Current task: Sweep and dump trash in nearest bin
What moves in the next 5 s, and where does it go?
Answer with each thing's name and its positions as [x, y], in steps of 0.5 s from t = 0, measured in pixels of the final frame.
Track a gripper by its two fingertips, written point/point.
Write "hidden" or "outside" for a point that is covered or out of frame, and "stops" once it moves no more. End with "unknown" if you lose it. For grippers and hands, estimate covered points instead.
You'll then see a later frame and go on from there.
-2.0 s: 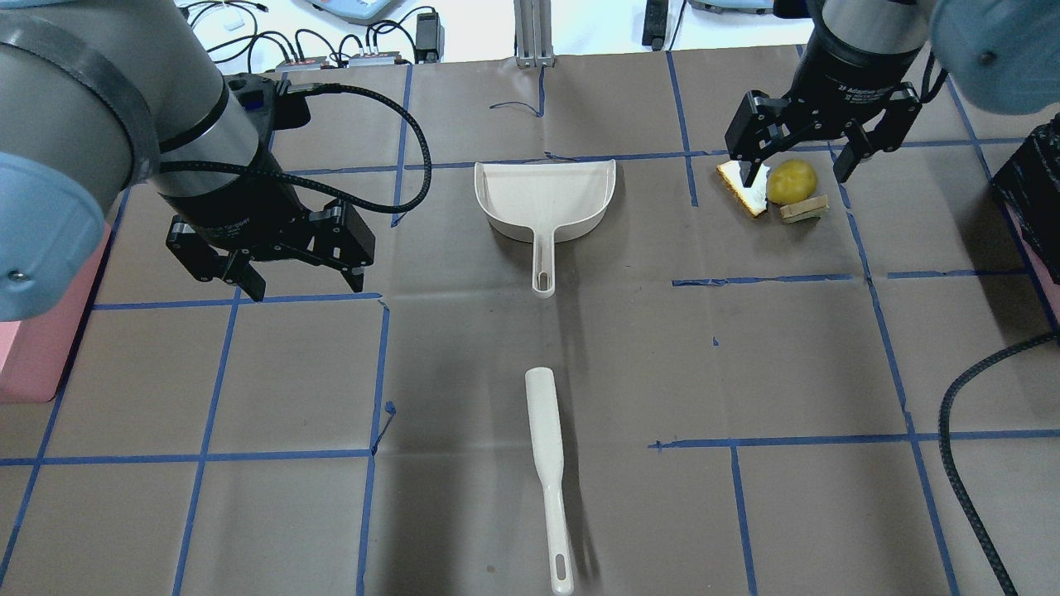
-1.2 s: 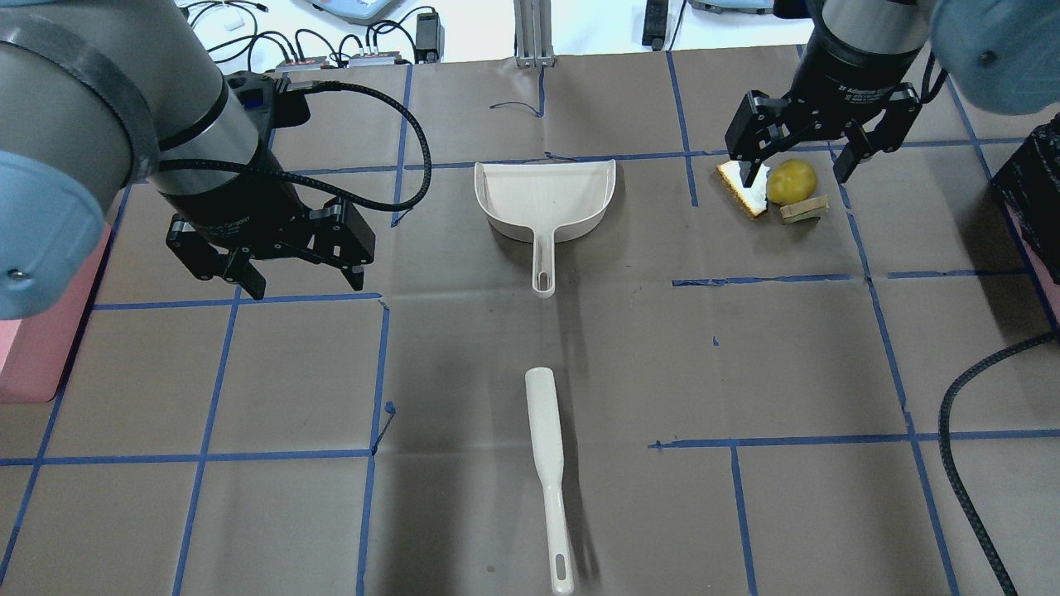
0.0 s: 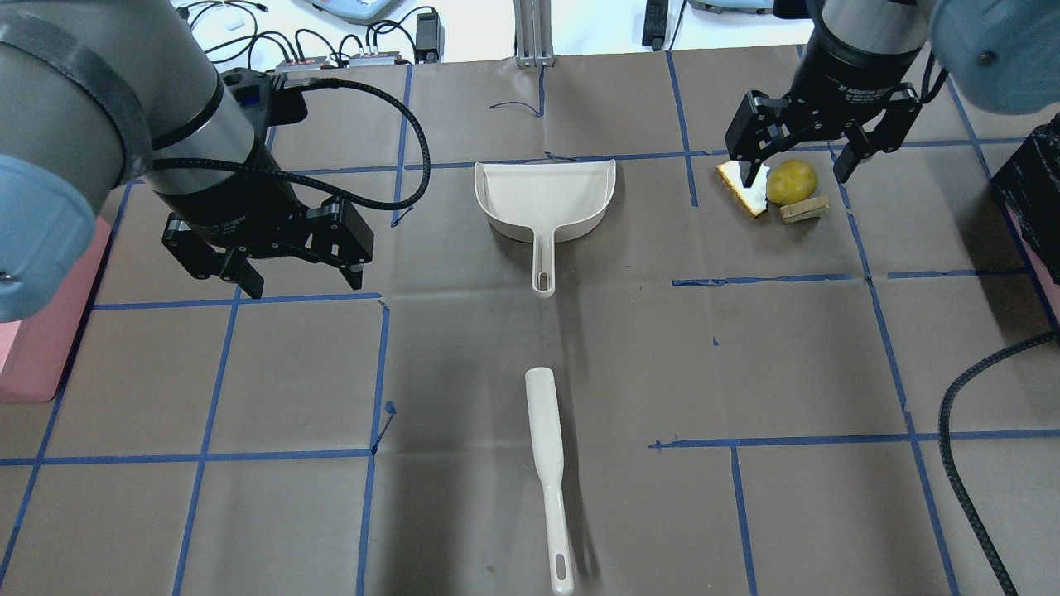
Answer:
robot's left gripper: [264, 290]/[355, 282] [267, 292]/[357, 283] [266, 294]/[357, 285] [295, 313]/[382, 301] [360, 347]/[444, 334] [416, 382]/[496, 368] [467, 421]/[544, 412] [493, 464]/[565, 456] [513, 501]/[583, 489] [525, 535]/[592, 521] [529, 539]/[593, 527]

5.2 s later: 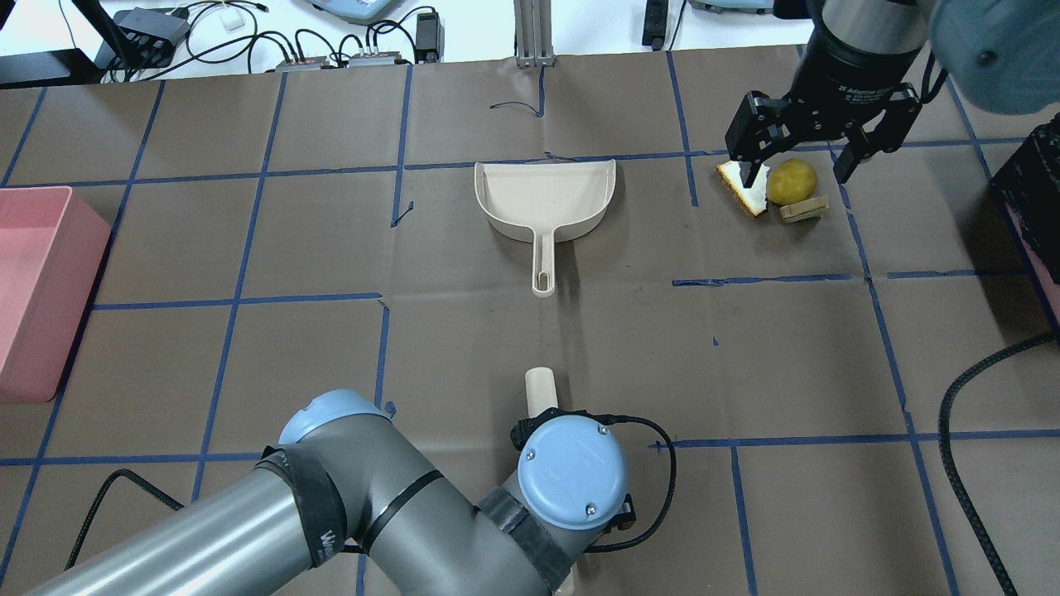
white hand brush: [550, 473] [550, 473] [550, 473] [556, 476] [558, 471] [505, 431] [438, 369] [375, 295] [342, 263] [314, 260] [306, 265]
robot's left gripper: [526, 534]/[588, 523] [525, 532]/[577, 524] [533, 540]/[578, 534] [558, 553]/[580, 550] [552, 545]/[575, 542] [497, 518]/[520, 513] [437, 447]/[461, 443] [357, 369]/[383, 367] [292, 328]/[317, 328] [281, 338]/[307, 338] [272, 343]/[298, 343]
robot's right gripper: [743, 183]/[828, 180] [743, 183]/[828, 180] [743, 183]/[828, 181] [743, 183]/[828, 181] [743, 183]/[828, 181] [742, 183]/[827, 181] [737, 172]/[822, 169] [720, 166]/[801, 163] [675, 173]/[754, 170] [603, 197]/[676, 191] [540, 232]/[607, 226]

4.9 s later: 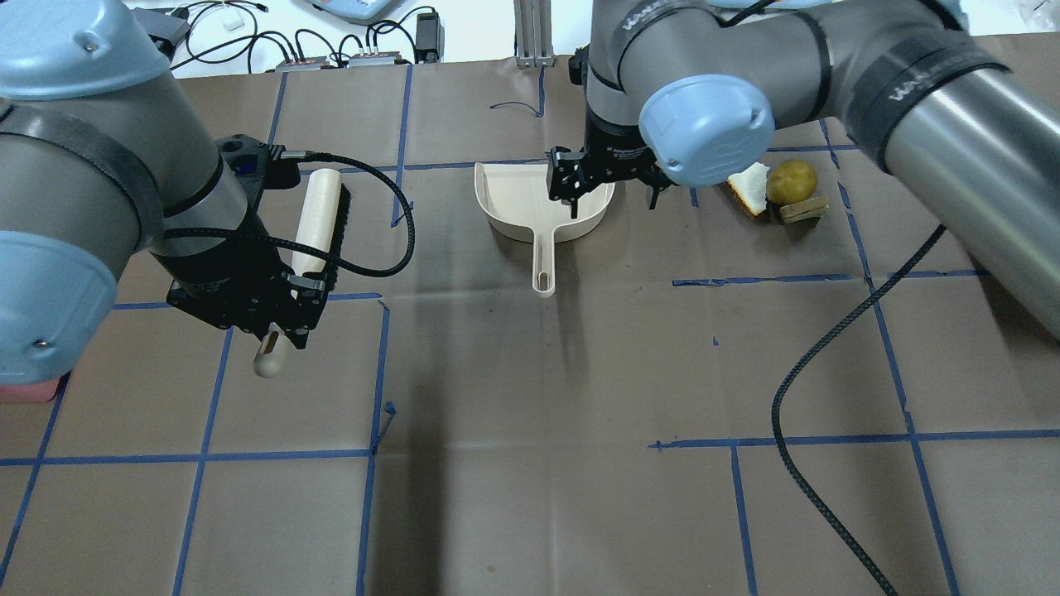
white hand brush: [306, 263] [306, 273] [302, 275] [296, 275] [301, 277] [306, 280] [311, 282] [315, 284] [319, 286] stops
white dustpan: [545, 209] [545, 209] [545, 209] [545, 209] [545, 209] [545, 209] [554, 196] [571, 171] [595, 158] [652, 155] [743, 160]
robot's left gripper: [273, 342]/[299, 342] [275, 351]/[300, 351] [261, 349]/[287, 350] [259, 350]/[285, 352] [266, 352]/[292, 353] [273, 356]/[299, 357] [274, 359]/[299, 360] [283, 360]/[308, 361] [289, 360]/[314, 361] stops
robot's right gripper: [550, 226]/[618, 220] [509, 252]/[573, 247] [506, 259]/[566, 255] [508, 254]/[567, 251] [513, 253]/[567, 250] [525, 254]/[556, 252] [533, 248]/[554, 247] [558, 215]/[580, 215] [593, 202]/[616, 201] [693, 191]/[716, 187] [832, 215]/[854, 205]

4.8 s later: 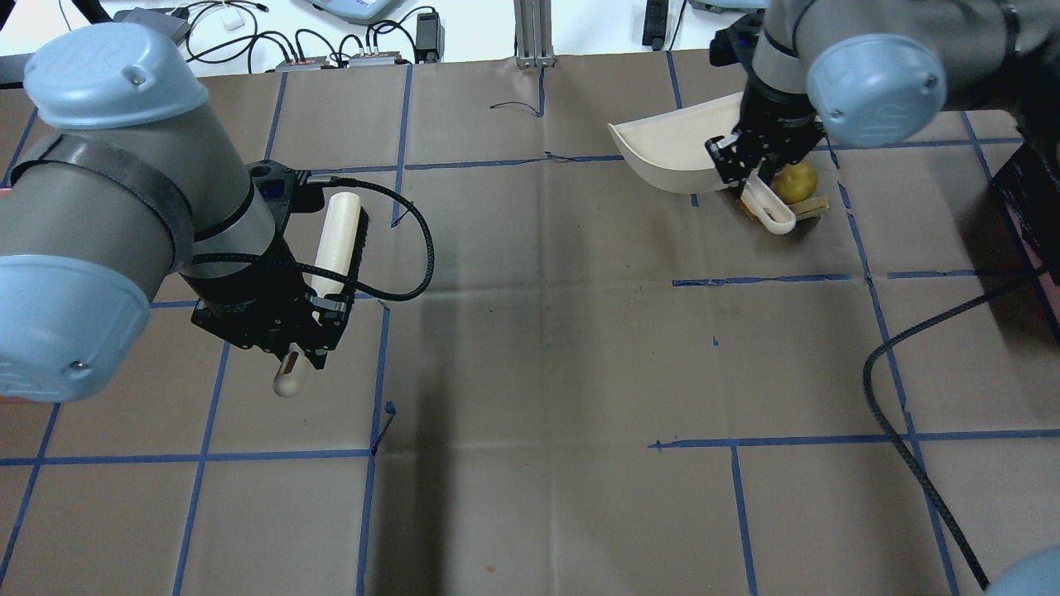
white hand brush: [326, 286] [329, 285] [367, 257] [433, 217] [491, 186] [547, 156] [588, 124] [617, 101] [659, 114] [694, 129] [715, 146]
white dustpan: [697, 152] [791, 168] [869, 190] [923, 202] [936, 211] [943, 219] [940, 231] [929, 241] [926, 233] [912, 225] [898, 218]
small bread chunk: [803, 210] hidden [803, 210] [803, 210] [806, 218] [810, 227] stops
robot's left gripper: [294, 360]/[319, 360] [301, 357]/[326, 357] [332, 331]/[356, 332] [398, 285]/[420, 288] [455, 257]/[477, 260] [516, 221]/[536, 226] [553, 189]/[572, 195] [586, 158]/[604, 165] [623, 171]/[640, 179] [641, 180]/[656, 190] [657, 193]/[672, 202]
robot's right gripper: [761, 200]/[784, 193] [893, 229]/[912, 217] [973, 232]/[982, 214] [1030, 228]/[1034, 207] [1051, 218]/[1051, 197] [1051, 224]/[1050, 203] [1038, 241]/[1036, 222] [1026, 246]/[1023, 227] [1024, 232]/[1020, 213] [1000, 225]/[996, 207] [983, 215]/[978, 197]

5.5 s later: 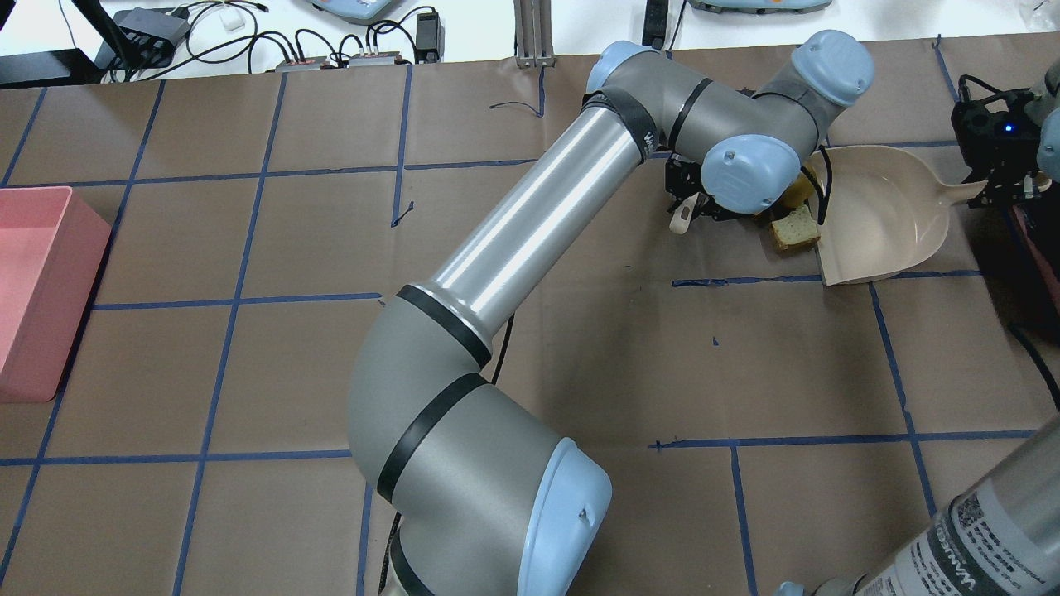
white hand brush: [734, 162] [739, 167] [767, 190] [800, 208] [828, 219] [827, 229] [800, 234] [772, 239] [786, 258] [805, 274] [834, 273]
white dustpan: [886, 212] [884, 212] [883, 212] [881, 211] [879, 209] [877, 209] [876, 209] [875, 209] [872, 209] [868, 209] [864, 209]
small bread chunk: [795, 230] [795, 232] [819, 248] [833, 257] hidden hidden hidden hidden hidden hidden hidden
robot's left gripper: [668, 207]/[682, 216] [670, 225]/[684, 234] [699, 245]/[714, 254] [745, 262]/[760, 271] [790, 280]/[807, 289] [803, 285]/[821, 293] [764, 288]/[783, 294] [754, 303]/[772, 305] [774, 329]/[792, 330] [807, 343]/[826, 343] [851, 334]/[872, 332]

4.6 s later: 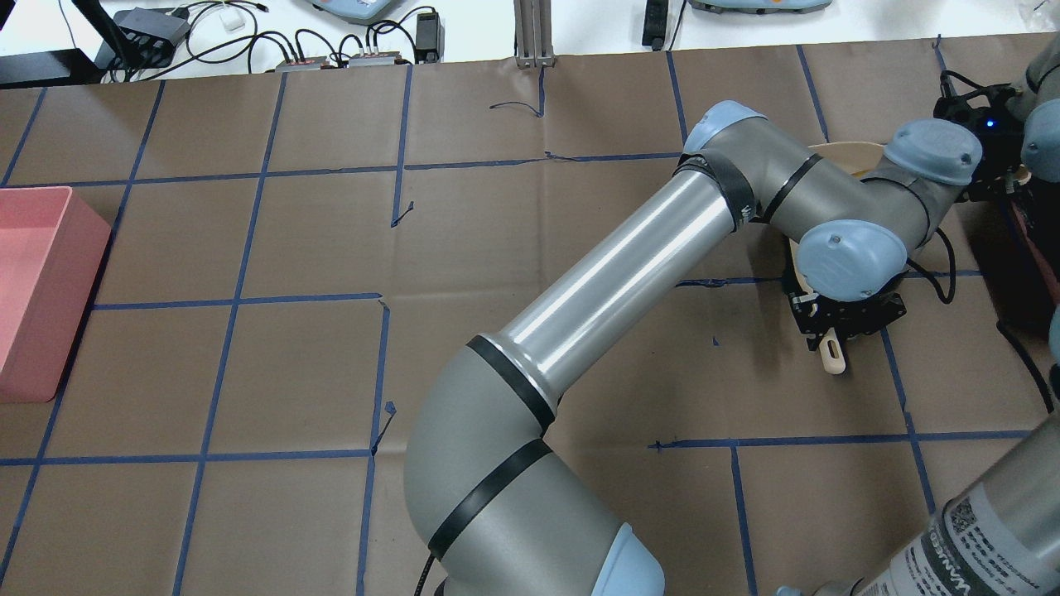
white hand brush: [808, 276] [842, 272] [855, 267] [826, 245] [771, 190] [654, 148] [505, 154] [470, 226] [497, 318] [519, 390] [529, 426]
white dustpan: [866, 209] [863, 209] [861, 209] [861, 209] [860, 209] [863, 194] [874, 174] [900, 169] [932, 171] [968, 174] [1014, 181]
triangular white bread piece: hidden hidden hidden hidden [838, 205] [843, 193] [853, 174] [878, 168] [908, 170] [927, 171] hidden
yellow potato: hidden [878, 167] [876, 168] hidden [874, 172] [879, 159] [893, 137] [921, 130] [953, 130] [974, 131] hidden
small bread chunk: hidden hidden hidden hidden [843, 248] [848, 236] [858, 218] [884, 214] [915, 218] [936, 220] hidden
robot's left gripper: [815, 344]/[834, 344] [862, 332]/[883, 329] [862, 328]/[883, 325] [818, 319]/[839, 318] [765, 262]/[787, 260] [653, 219]/[676, 218] [492, 227]/[517, 225] [436, 301]/[460, 299] [478, 401]/[501, 399] [510, 462]/[531, 462] [517, 498]/[538, 497]
robot's right gripper: [951, 202]/[945, 184] [950, 202]/[945, 184] [949, 205]/[943, 187] [948, 206]/[943, 188] [944, 205]/[939, 187] [946, 192]/[940, 174] [967, 173]/[961, 154] [983, 159]/[976, 139] [1009, 160]/[1002, 140] outside outside

